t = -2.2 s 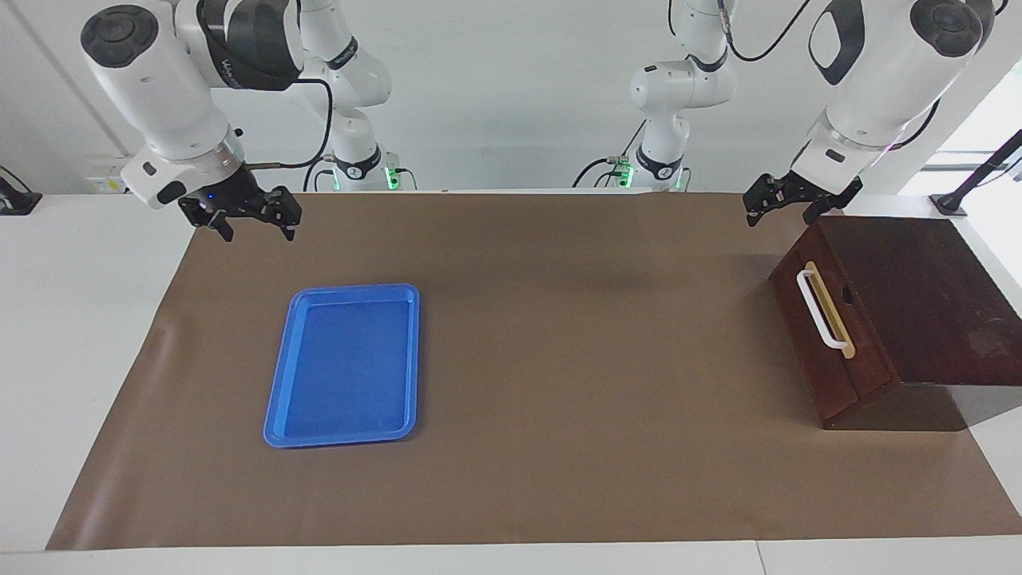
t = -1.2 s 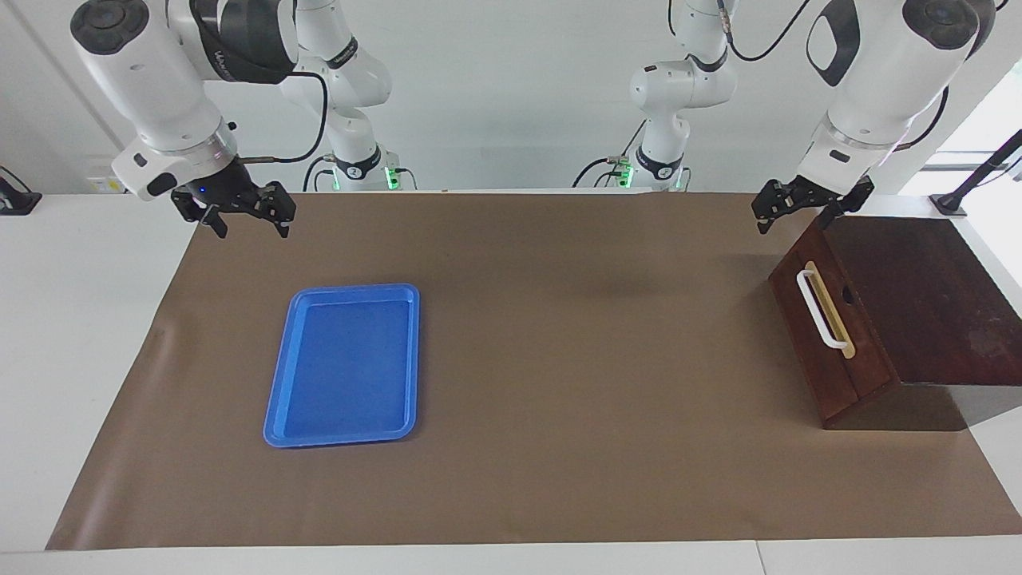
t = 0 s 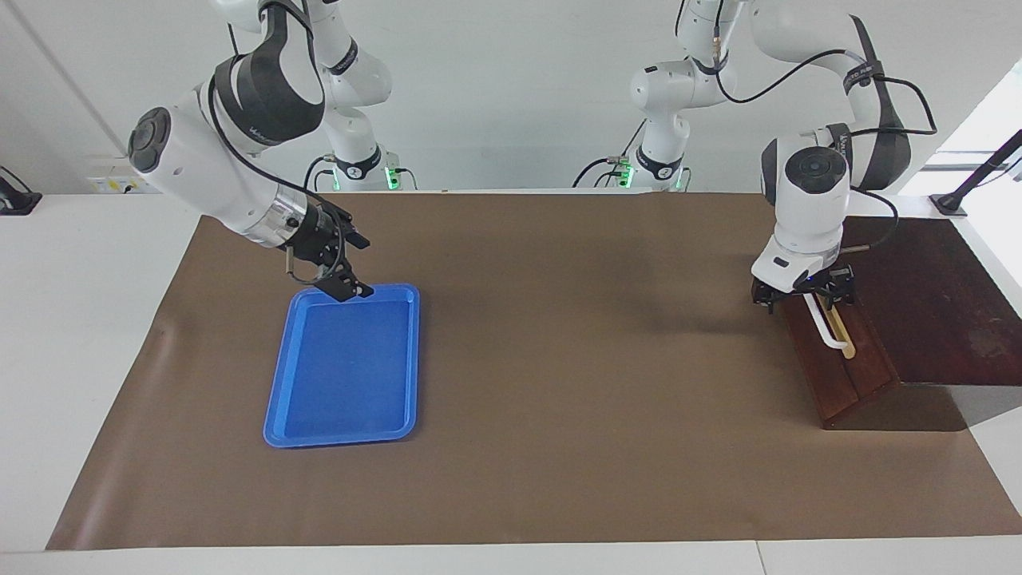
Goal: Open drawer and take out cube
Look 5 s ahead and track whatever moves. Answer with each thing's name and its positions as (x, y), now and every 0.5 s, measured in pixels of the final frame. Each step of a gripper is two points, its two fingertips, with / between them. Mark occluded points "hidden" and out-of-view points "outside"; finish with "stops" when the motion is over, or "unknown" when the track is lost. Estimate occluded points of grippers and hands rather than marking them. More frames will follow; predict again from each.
wooden drawer with white handle: (881, 313) (879, 313) (856, 313) (817, 313) (808, 313) stops
robot's left gripper: (773, 310)/(827, 306) (771, 321)/(823, 318) (738, 334)/(787, 326) (703, 335)/(750, 326) (693, 335)/(740, 326) (688, 335)/(734, 326) (696, 329)/(744, 317) (744, 308)/(787, 287) (824, 300)/(840, 265) (804, 308)/(809, 272) (808, 310)/(808, 273)
robot's right gripper: (366, 248)/(369, 292) (394, 264)/(395, 309) (395, 260)/(402, 301) (399, 260)/(403, 302) (389, 262)/(390, 305) (394, 260)/(395, 304) (394, 260)/(394, 304) (402, 258)/(404, 302) (403, 255)/(406, 299) stops

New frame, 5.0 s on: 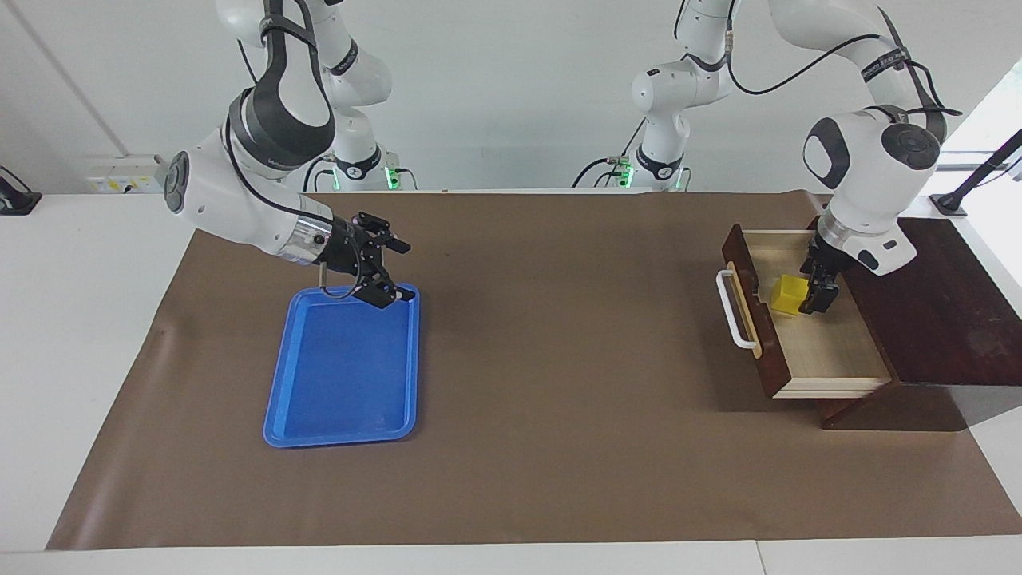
yellow cube: (790, 294) (790, 294) (786, 291) (745, 288) (647, 289) (585, 286) stops
robot's left gripper: (808, 310)/(807, 274) (803, 308)/(803, 287) (814, 305)/(811, 282) (764, 306)/(757, 280) (656, 302)/(644, 278) (602, 297)/(591, 274) stops
robot's right gripper: (408, 253)/(412, 296) (408, 253)/(412, 296) (407, 253)/(410, 297) (406, 253)/(410, 297) (411, 251)/(416, 294) (447, 245)/(459, 285) (477, 271)/(497, 310) (534, 267)/(555, 307) (539, 259)/(561, 299) (551, 258)/(571, 299) (559, 258)/(579, 297)

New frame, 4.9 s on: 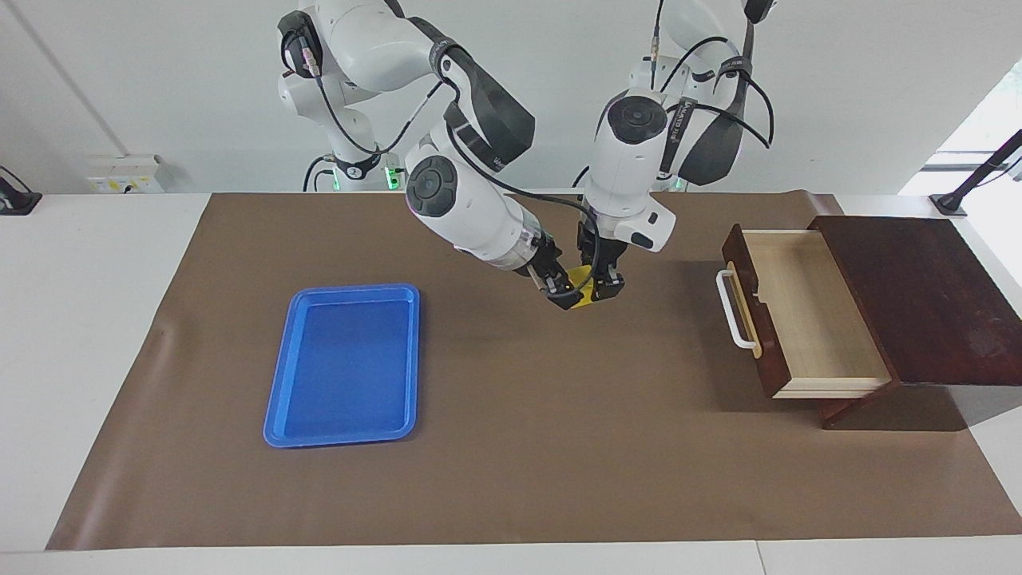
wooden drawer with white handle: (803, 313) (803, 313) (803, 313) (803, 313) (803, 313) (803, 313) (804, 313) (821, 313) (861, 313) (881, 313) (881, 313)
yellow cube: (581, 286) (581, 286) (580, 286) (580, 286) (537, 297) (437, 322) (361, 342) stops
robot's left gripper: (597, 299)/(587, 276) (597, 299)/(587, 276) (597, 299)/(587, 276) (597, 300)/(587, 277) (607, 306)/(592, 271) (682, 326)/(668, 284) (734, 332)/(721, 290) (765, 331)/(754, 290) (831, 328)/(817, 288) (837, 325)/(826, 285) (788, 286)/(807, 252)
robot's right gripper: (558, 258)/(578, 298) (565, 260)/(585, 299) (564, 268)/(582, 307) (570, 277)/(581, 301) (555, 284)/(566, 308) (392, 318)/(398, 343) (353, 334)/(350, 360) (350, 335)/(348, 358) (352, 335)/(350, 358) (354, 326)/(351, 359) (363, 288)/(363, 327)

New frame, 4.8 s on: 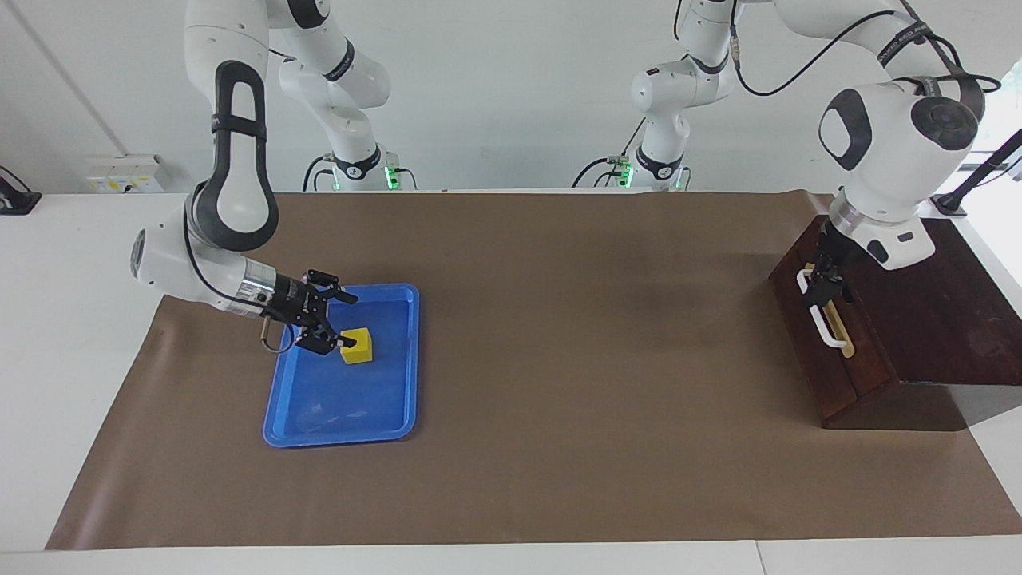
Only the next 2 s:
robot's left gripper: (811, 305)/(817, 266) (767, 240)/(807, 220) (748, 241)/(796, 231) (743, 234)/(794, 232) (738, 232)/(791, 231)
robot's right gripper: (356, 305)/(355, 345) (352, 253)/(361, 289) (312, 226)/(349, 244) (260, 225)/(314, 228) (255, 220)/(310, 223)

